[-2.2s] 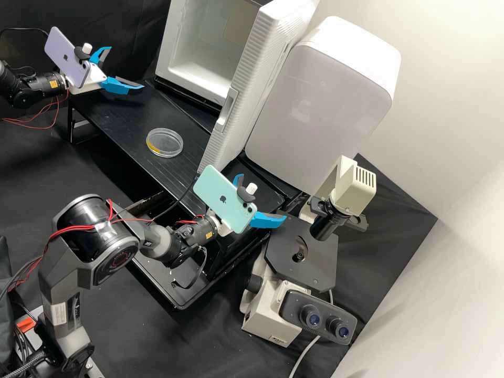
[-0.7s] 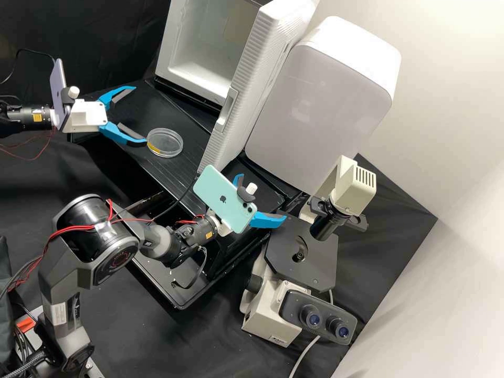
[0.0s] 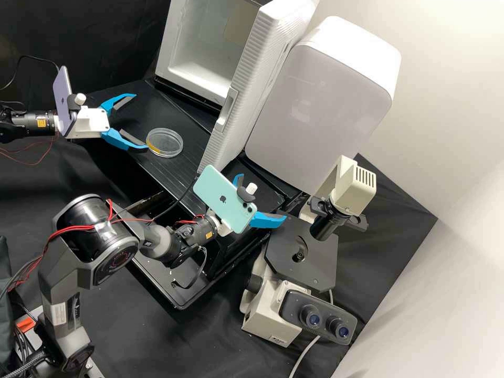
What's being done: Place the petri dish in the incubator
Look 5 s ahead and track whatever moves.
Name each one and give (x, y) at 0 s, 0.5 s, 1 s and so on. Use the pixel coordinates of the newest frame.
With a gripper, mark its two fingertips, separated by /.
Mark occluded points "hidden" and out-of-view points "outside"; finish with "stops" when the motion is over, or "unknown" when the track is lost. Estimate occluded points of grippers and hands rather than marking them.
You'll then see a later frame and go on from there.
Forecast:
robot's left gripper: (142, 149)/(127, 100) (145, 160)/(133, 111) (147, 160)/(134, 121) (148, 161)/(136, 124) (155, 160)/(141, 119) (165, 162)/(150, 118) (164, 165)/(154, 130) (166, 164)/(154, 130) (166, 167)/(154, 130) (166, 167)/(154, 129) (168, 156)/(163, 139)

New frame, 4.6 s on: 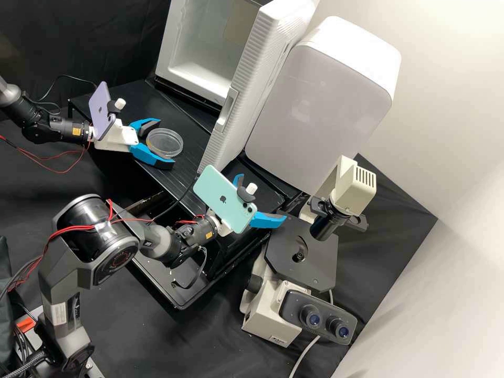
clear petri dish: (165, 143) (165, 143) (165, 143) (165, 143) (165, 143) (165, 143) (165, 143) (166, 144) (167, 146) (166, 145) (152, 133)
robot's left gripper: (168, 156)/(163, 140) (168, 156)/(163, 139) (168, 155)/(163, 139) (168, 155)/(163, 139) (169, 155)/(163, 139) (169, 155)/(163, 138) (169, 155)/(163, 138) (168, 156)/(163, 139) (168, 157)/(163, 140) (165, 155)/(160, 138) (149, 139)/(144, 122)

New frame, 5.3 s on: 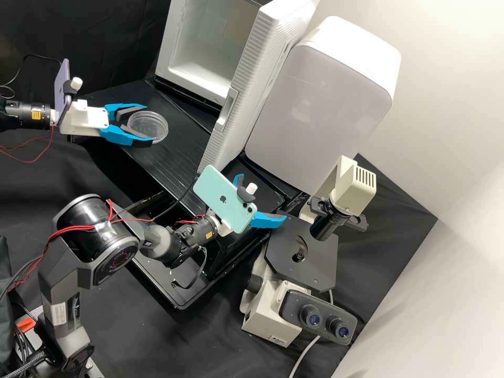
clear petri dish: (147, 127) (156, 104) (178, 80) (193, 78) (202, 72) (209, 80) (215, 78) (220, 67) (217, 64) (214, 68) (215, 75)
robot's left gripper: (145, 135)/(141, 116) (153, 115)/(147, 95) (179, 90)/(168, 71) (198, 86)/(185, 68) (207, 81)/(191, 65) (213, 88)/(196, 71) (221, 86)/(203, 72) (229, 69)/(210, 56) (222, 79)/(203, 66) (217, 65)/(196, 53) (223, 78)/(203, 66)

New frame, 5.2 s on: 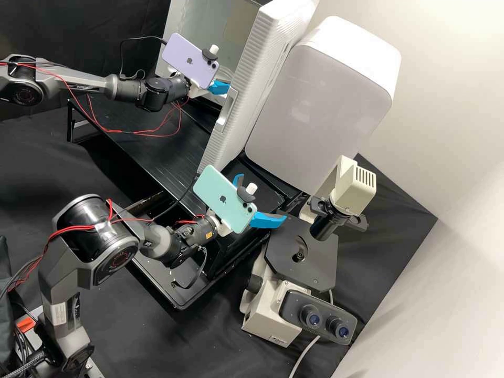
robot's left gripper: (226, 83)/(206, 70) (226, 83)/(206, 70) (232, 99)/(188, 70) (231, 100)/(187, 71) (229, 98)/(185, 68) (227, 106)/(185, 73) (221, 114)/(181, 78) (206, 118)/(189, 101) (208, 107)/(193, 90) (216, 121)/(204, 101) (216, 121)/(204, 103)

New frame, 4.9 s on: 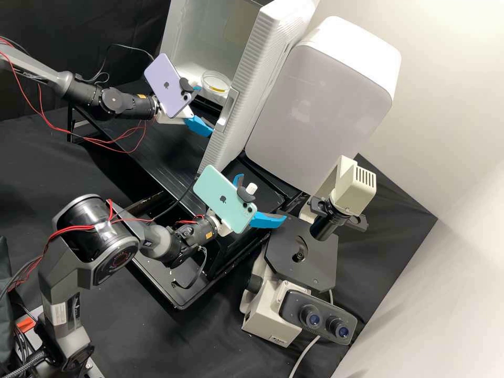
robot's left gripper: (216, 121)/(203, 102) (221, 124)/(209, 106) (214, 118)/(202, 102) (211, 116)/(197, 101) (213, 107)/(199, 92) (216, 102)/(202, 87) (221, 96)/(206, 83) (224, 92)/(208, 79) (221, 99)/(206, 86) (220, 105)/(205, 92) (222, 97)/(206, 84)

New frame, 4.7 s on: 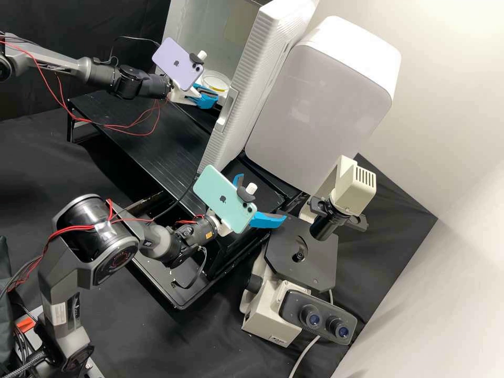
robot's left gripper: (220, 104)/(204, 91) (225, 93)/(209, 80) (225, 97)/(209, 84) (223, 106)/(207, 93) (221, 106)/(205, 93) (224, 104)/(207, 93) (222, 108)/(205, 96) (218, 117)/(202, 104) (216, 106)/(200, 94) (217, 106)/(201, 93) (224, 97)/(208, 85)

